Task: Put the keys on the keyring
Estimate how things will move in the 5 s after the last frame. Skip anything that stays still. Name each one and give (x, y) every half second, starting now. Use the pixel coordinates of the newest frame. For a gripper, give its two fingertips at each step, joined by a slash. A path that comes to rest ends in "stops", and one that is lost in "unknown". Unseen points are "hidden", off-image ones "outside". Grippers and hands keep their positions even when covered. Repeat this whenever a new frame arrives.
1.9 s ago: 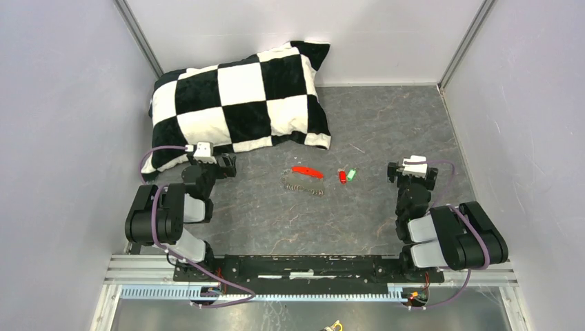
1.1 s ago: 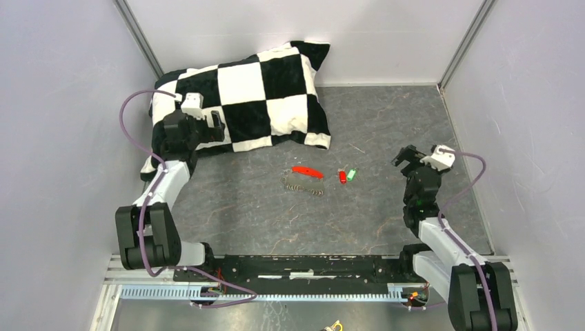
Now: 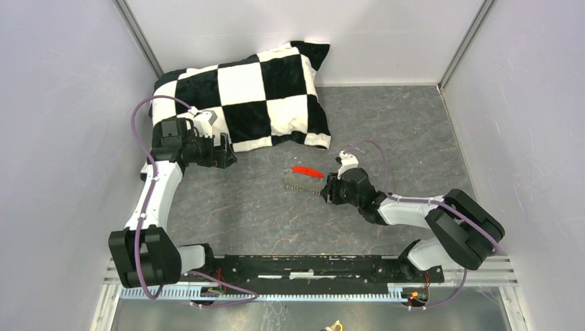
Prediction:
metal keyring holder with red handle: (304, 180) (300, 180) (297, 180) (293, 180) (292, 198) (285, 199) (278, 201) (281, 195) (273, 200) (267, 206) (272, 202)
robot's left gripper: (215, 157)/(235, 160) (214, 156)/(235, 159) (230, 155)/(248, 163) (259, 151)/(268, 171) (277, 180)/(277, 199) (277, 189)/(277, 196) (278, 191)/(278, 191) (276, 192)/(276, 192) (270, 195)/(270, 195) (263, 196)/(263, 196) (267, 190)/(267, 190)
robot's right gripper: (322, 191)/(330, 190) (320, 190)/(321, 190) (314, 176)/(314, 176) (304, 177)/(304, 177) (291, 182)/(291, 182) (284, 185)/(284, 185) (282, 186)/(282, 186) (280, 188)/(280, 188) (290, 198)/(293, 179) (286, 197)/(287, 180) (278, 201)/(277, 189)

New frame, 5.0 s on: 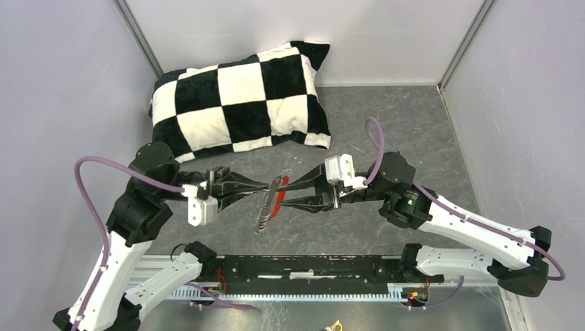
metal keyring holder with red handle: (272, 202) (274, 202) (274, 199) (276, 194) (278, 190) (282, 188) (281, 184) (281, 191) (282, 196) (281, 193) (275, 182)
robot's left gripper: (268, 188)/(268, 188) (273, 183)/(273, 183) (272, 184)/(272, 184) (273, 183)/(273, 183) (274, 180)/(274, 180) (275, 181)/(275, 182) (271, 172)/(271, 185) (273, 180)/(273, 180) (273, 176)/(272, 184) (270, 181)/(270, 181) (269, 180)/(269, 180)
robot's right gripper: (277, 201)/(276, 190) (281, 186)/(282, 177) (277, 189)/(277, 178) (279, 188)/(280, 174) (276, 188)/(277, 175) (275, 178)/(275, 178) (278, 169)/(278, 169) (277, 177)/(277, 177) (273, 179)/(273, 179) (270, 180)/(270, 180) (270, 185)/(273, 169)

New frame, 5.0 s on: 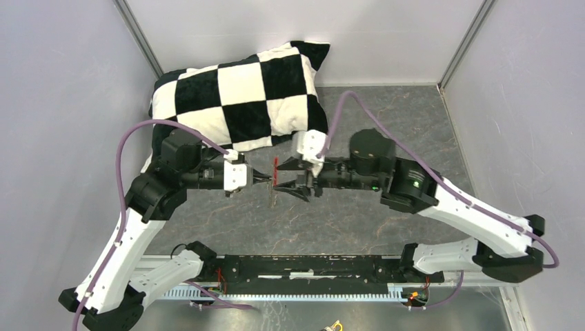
metal keyring holder with red handle: (274, 181) (282, 196) (283, 202) (282, 192) (282, 194) (287, 189) (286, 192) (287, 198) (279, 202) (280, 193) (282, 197)
robot's right gripper: (273, 185)/(276, 168) (289, 189)/(292, 173) (289, 189)/(290, 180) (279, 190)/(280, 182) (278, 181)/(278, 181) (280, 176)/(280, 176) (283, 180)/(283, 180) (279, 184)/(279, 184) (272, 186)/(273, 180) (304, 178)/(312, 158) (298, 196)/(299, 177)

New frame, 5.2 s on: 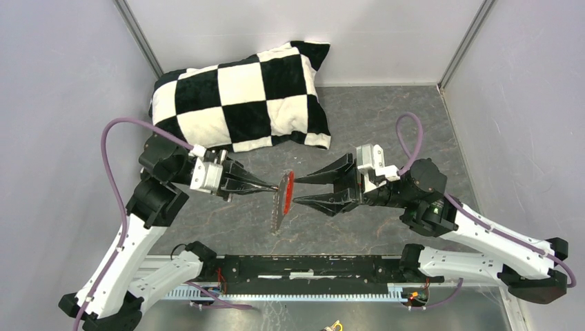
metal keyring holder with red handle: (283, 199) (271, 207) (272, 207) (272, 213) (267, 219) (272, 211) (278, 203) (279, 203) stops
robot's left gripper: (277, 189)/(277, 189) (271, 193)/(271, 193) (269, 196)/(269, 196) (265, 202)/(265, 202) (264, 207)/(264, 207) (269, 203)/(269, 203) (273, 197)/(273, 197) (277, 192)/(277, 192) stops
robot's right gripper: (294, 196)/(294, 179) (297, 190)/(298, 175) (293, 190)/(294, 176) (286, 191)/(288, 177) (282, 191)/(283, 177) (280, 198)/(280, 182) (277, 203)/(276, 190) (273, 192)/(274, 185) (276, 188)/(276, 186) (280, 183)/(280, 183) (284, 182)/(284, 182)

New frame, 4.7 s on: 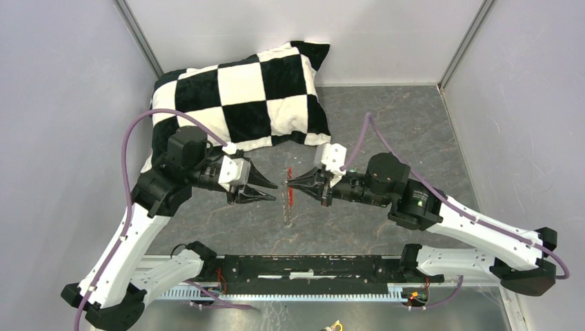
metal keyring holder with red handle: (288, 195) (275, 204) (286, 198) (280, 202) (280, 199) (284, 202) (286, 199) (286, 200) (286, 201) stops
robot's right gripper: (287, 182)/(287, 182) (280, 183)/(280, 183) (278, 184)/(278, 184) (277, 184)/(277, 184) (298, 176)/(309, 151) (338, 158)/(360, 149) (355, 169)/(369, 161) (350, 172)/(358, 165) (351, 172)/(358, 164) (357, 167)/(359, 166) (354, 168)/(354, 168)

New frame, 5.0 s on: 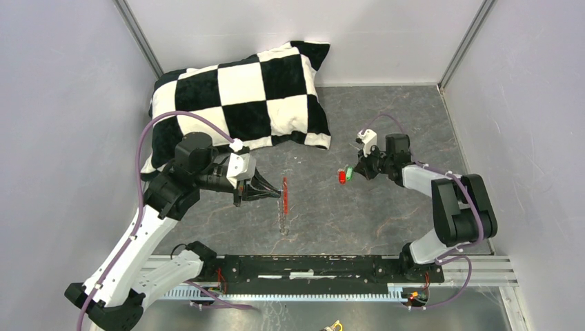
metal keyring holder with red handle: (283, 205) (284, 209) (282, 208) (282, 209) (282, 211) (284, 212) (284, 209) (282, 210) (281, 211) (282, 213) (281, 219)
key with green tag: (349, 173) (328, 185) (322, 218) (314, 213) (315, 214) (315, 214) (314, 214) (314, 215) (314, 215) (307, 213) (297, 211)
robot's left gripper: (280, 195)/(280, 195) (280, 198)/(280, 198) (280, 202)/(280, 202) (279, 203)/(279, 203) (279, 203)/(279, 203) (279, 203)/(279, 203) (279, 203)/(279, 203) (279, 203)/(279, 203) (278, 203)/(278, 203) (278, 203)/(278, 203) (277, 209)/(277, 209)
robot's right gripper: (354, 169)/(354, 169) (331, 179)/(331, 179) (324, 213)/(324, 213) (320, 208)/(320, 208) (322, 214)/(324, 210) (321, 215)/(323, 210) (318, 213)/(321, 207) (318, 212)/(320, 209) (319, 211)/(319, 211) (318, 195)/(318, 195) (306, 202)/(306, 202)

